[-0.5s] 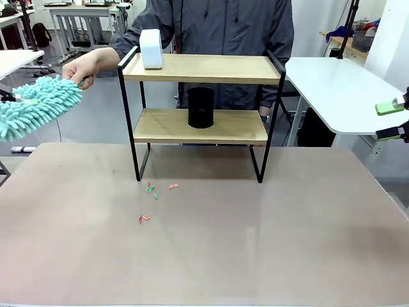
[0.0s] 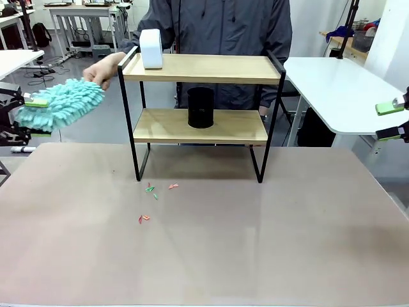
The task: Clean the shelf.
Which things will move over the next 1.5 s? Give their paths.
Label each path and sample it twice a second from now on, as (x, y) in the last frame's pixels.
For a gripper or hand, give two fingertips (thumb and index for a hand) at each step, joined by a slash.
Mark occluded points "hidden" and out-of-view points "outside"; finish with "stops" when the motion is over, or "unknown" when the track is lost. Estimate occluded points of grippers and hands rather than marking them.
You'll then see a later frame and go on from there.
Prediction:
teal microfiber duster: (63, 103) (132, 24) (189, 32) (188, 33)
hand on the left: (95, 84)/(87, 81) (155, 65)/(153, 70) (189, 79)/(194, 84) (189, 80)/(194, 86)
hand on the right: (259, 125)/(262, 132) (254, 120)/(257, 127) (245, 120)/(248, 127) (244, 121)/(247, 128)
robot's left gripper: (51, 108)/(54, 134) (65, 132)/(82, 168) (59, 127)/(75, 162) (59, 127)/(76, 163)

